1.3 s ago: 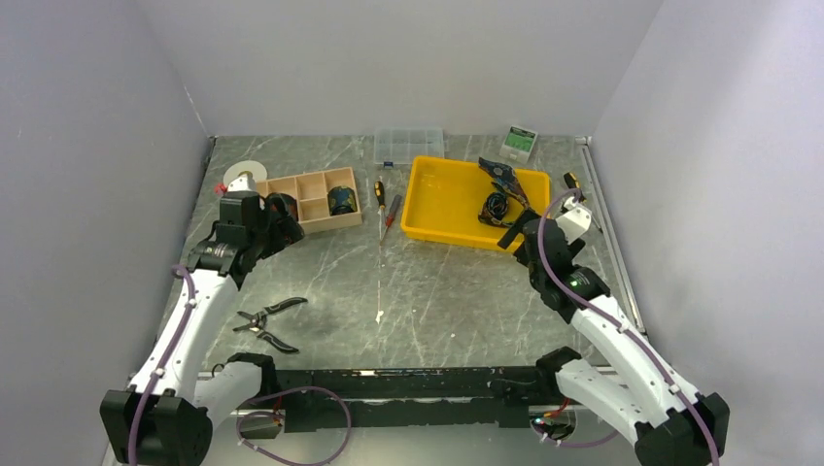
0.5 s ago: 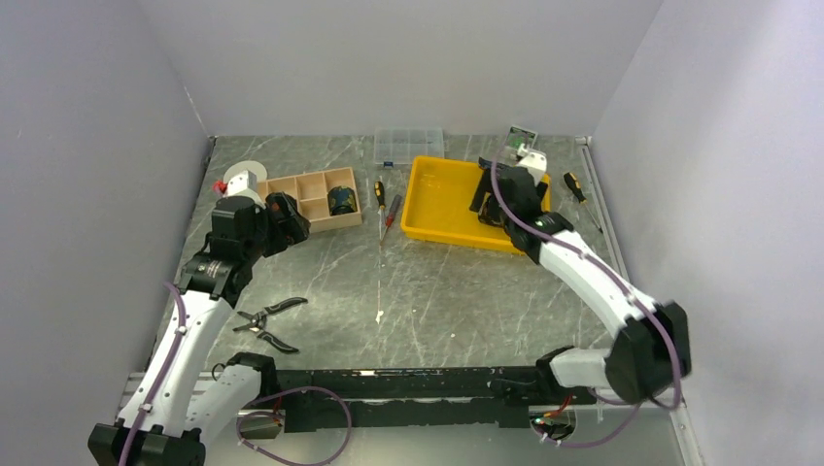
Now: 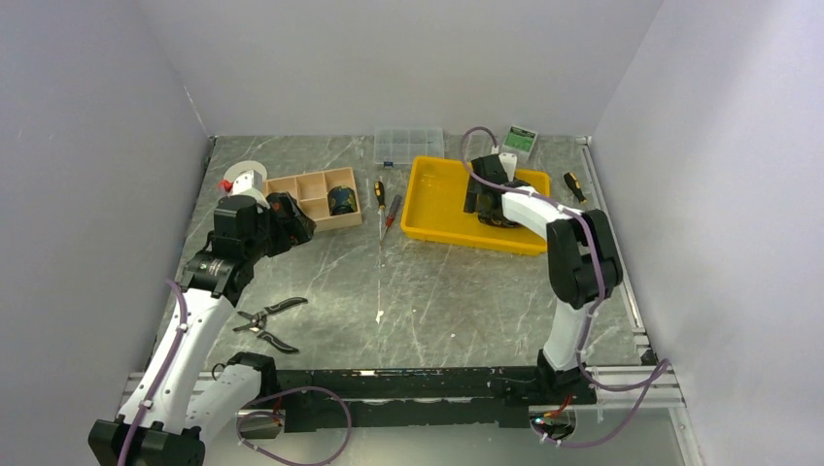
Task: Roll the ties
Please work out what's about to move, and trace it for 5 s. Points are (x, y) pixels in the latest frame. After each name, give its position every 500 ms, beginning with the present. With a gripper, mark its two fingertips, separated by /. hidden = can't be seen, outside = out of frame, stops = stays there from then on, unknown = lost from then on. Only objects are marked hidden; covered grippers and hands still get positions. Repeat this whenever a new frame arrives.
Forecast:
dark floral tie: (498, 200) (498, 235) (497, 270) (497, 305) (463, 257) (425, 287) (391, 335) (391, 335) (391, 337) (394, 341) (402, 327)
robot's left gripper: (281, 236)/(313, 223) (284, 235)/(316, 223) (302, 233)/(332, 227) (283, 236)/(317, 230) (276, 240)/(310, 232) (243, 259)/(279, 242) (295, 254)/(325, 247) (371, 297)/(394, 301) (372, 324)/(384, 325) (391, 337)/(397, 339) (388, 341)/(393, 342)
robot's right gripper: (476, 209)/(507, 215) (488, 206)/(490, 207) (506, 175)/(511, 174) (481, 235)/(486, 234) (482, 202)/(489, 201) (357, 294)/(386, 264) (412, 292)/(447, 279) (445, 311)/(481, 320) (447, 329)/(482, 344) (416, 304)/(441, 321) (421, 310)/(423, 311)

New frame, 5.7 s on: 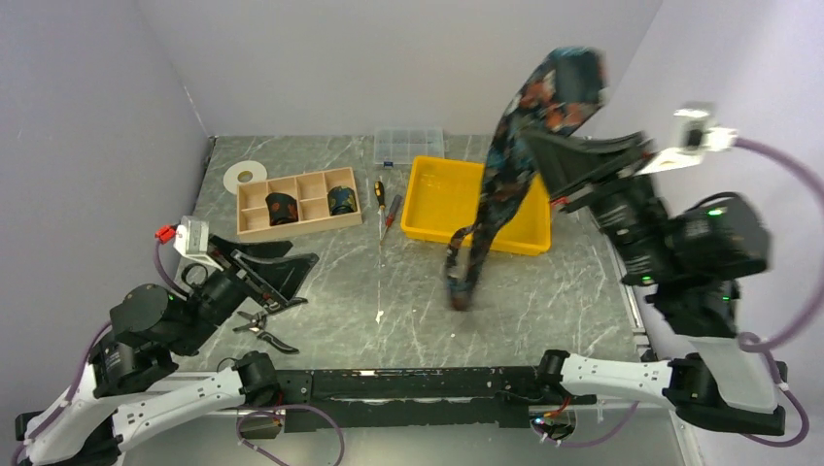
dark floral tie: (521, 148) (472, 120) (380, 121) (314, 85) (274, 158) (478, 210) (493, 265) (502, 272) stops
robot's left gripper: (294, 241)/(319, 252) (280, 246)/(312, 255) (240, 250)/(270, 256) (148, 280)/(164, 254) (132, 290)/(145, 263) (167, 276)/(195, 248) (267, 277)/(303, 262) (330, 276)/(365, 272) (338, 276)/(371, 276) (352, 271)/(381, 267) (373, 262)/(393, 261)
robot's right gripper: (516, 129)/(517, 129) (448, 84)/(449, 83) (426, 91)/(428, 90) (291, 95)/(292, 95) (272, 125)/(273, 126) (516, 157)/(517, 158) (552, 265)/(552, 266) (595, 260)/(609, 300) (487, 235)/(521, 252) (440, 266)/(474, 268) (434, 265)/(467, 265)

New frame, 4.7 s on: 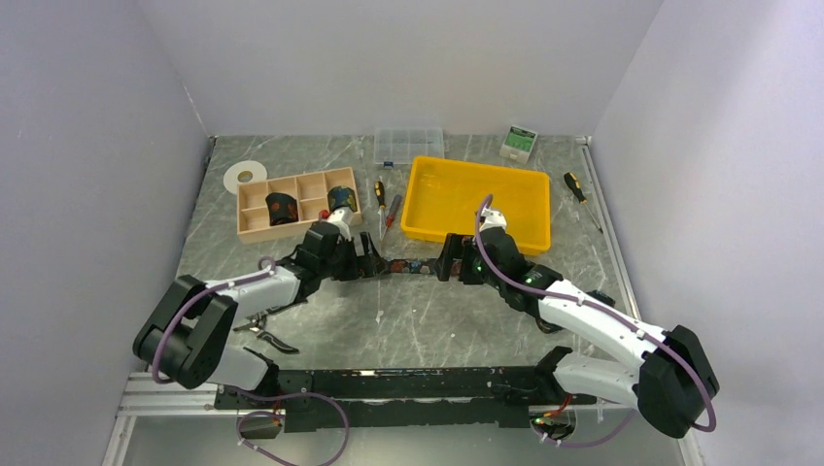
dark floral tie: (505, 273) (505, 273) (490, 284) (452, 300) (440, 303) (435, 305) (447, 298) (463, 287) (467, 283) stops
robot's left gripper: (360, 269)/(387, 265) (382, 262)/(391, 261) (364, 294)/(364, 294) (330, 330)/(330, 330) (309, 321)/(329, 308) (332, 289)/(358, 278) (350, 302)/(372, 292) (345, 305)/(369, 296) (336, 299)/(360, 292) (333, 306)/(356, 299) (331, 313)/(353, 304)
robot's right gripper: (435, 265)/(468, 266) (436, 263)/(469, 262) (439, 268)/(472, 267) (468, 284)/(503, 295) (501, 276)/(536, 292) (492, 293)/(505, 298) (497, 291)/(508, 296) (496, 266)/(522, 278) (510, 255)/(531, 264) (492, 266)/(504, 270) (509, 271)/(516, 274)

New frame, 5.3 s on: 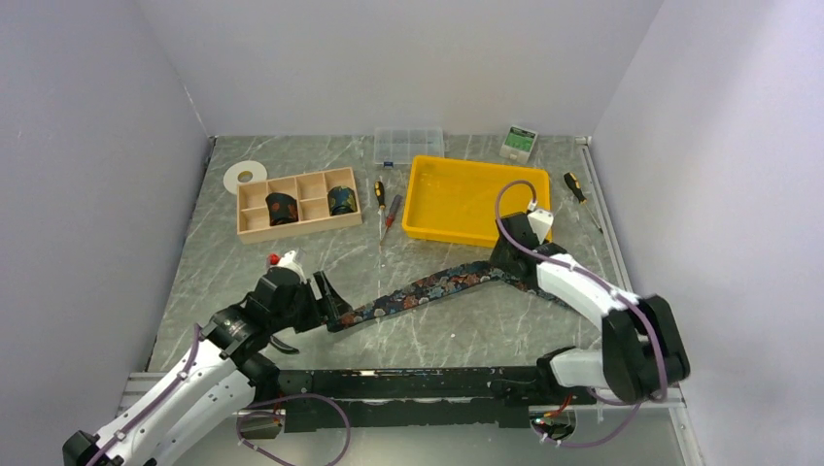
robot's left gripper: (326, 316)/(350, 306) (322, 317)/(347, 302) (335, 322)/(345, 316) (320, 312)/(333, 304) (307, 311)/(333, 294) (295, 304)/(322, 286) (292, 313)/(319, 294) stops
robot's right gripper: (500, 258)/(520, 267) (475, 277)/(504, 289) (532, 267)/(550, 296) (527, 253)/(551, 275) (472, 245)/(498, 253) (408, 288)/(429, 279) (402, 302)/(417, 293) (409, 301)/(413, 299) (411, 300)/(412, 299) (405, 291)/(406, 290) (407, 288)/(407, 287)

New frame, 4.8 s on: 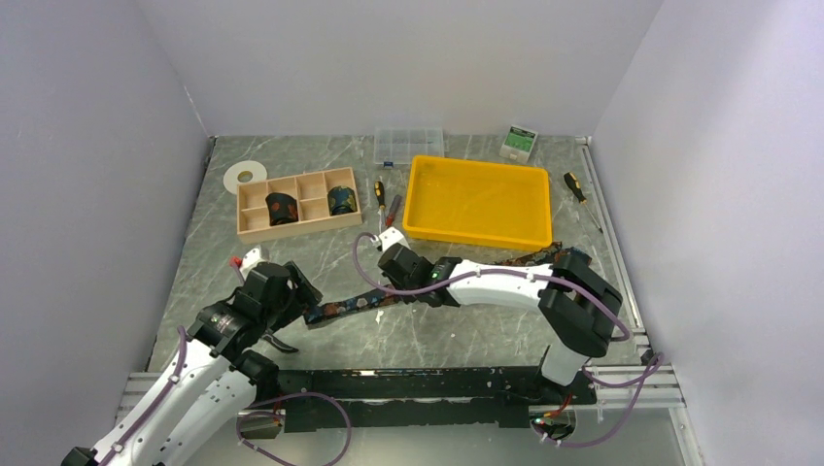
dark floral tie: (472, 275) (472, 277) (472, 278) (472, 278) (472, 278) (472, 278) (472, 278) (472, 278) (473, 284) (473, 300) (471, 302)
robot's left gripper: (292, 312)/(319, 293) (294, 312)/(321, 293) (304, 305)/(329, 288) (338, 293)/(348, 287) (331, 303)/(335, 301) (315, 311)/(315, 311) (311, 315)/(311, 315) (311, 311)/(311, 311) (314, 313)/(315, 312) (319, 306)/(319, 306) (319, 308)/(323, 304)
robot's right gripper: (406, 286)/(407, 285) (404, 295)/(408, 291) (404, 273)/(424, 264) (427, 272)/(442, 271) (428, 262)/(441, 262) (432, 259)/(445, 259) (436, 257)/(450, 257) (459, 253)/(470, 255) (470, 262)/(481, 269) (484, 278)/(499, 289) (554, 256)/(568, 273)

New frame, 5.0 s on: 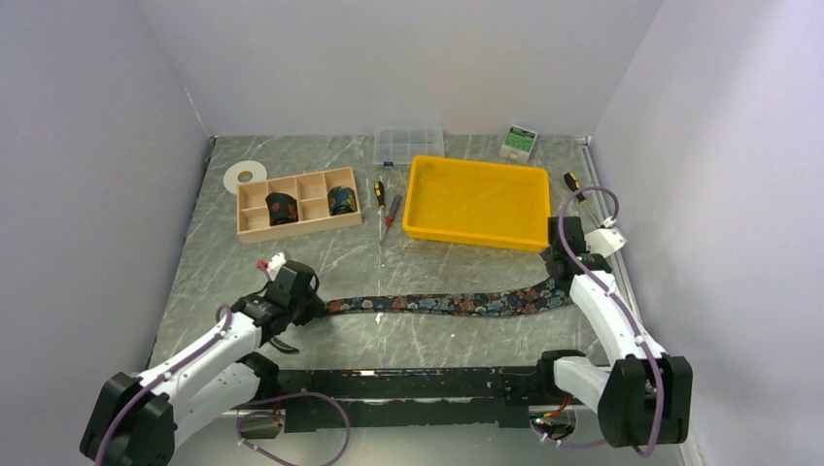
robot's left gripper: (319, 308)/(324, 304) (323, 308)/(332, 302) (326, 310)/(335, 304) (327, 309)/(336, 303) (327, 308)/(336, 301) (328, 309)/(337, 303) (330, 310)/(339, 304) (328, 313)/(337, 307) (307, 302)/(316, 294) (330, 294)/(330, 294) (325, 314)/(325, 314)
robot's right gripper: (557, 258)/(571, 275) (565, 276)/(575, 289) (562, 274)/(569, 282) (564, 276)/(565, 277) (571, 289)/(572, 290) (566, 273)/(576, 287) (569, 269)/(575, 280) (584, 278)/(588, 291) (451, 234)/(462, 237) (384, 295)/(389, 293) (387, 296)/(393, 294)

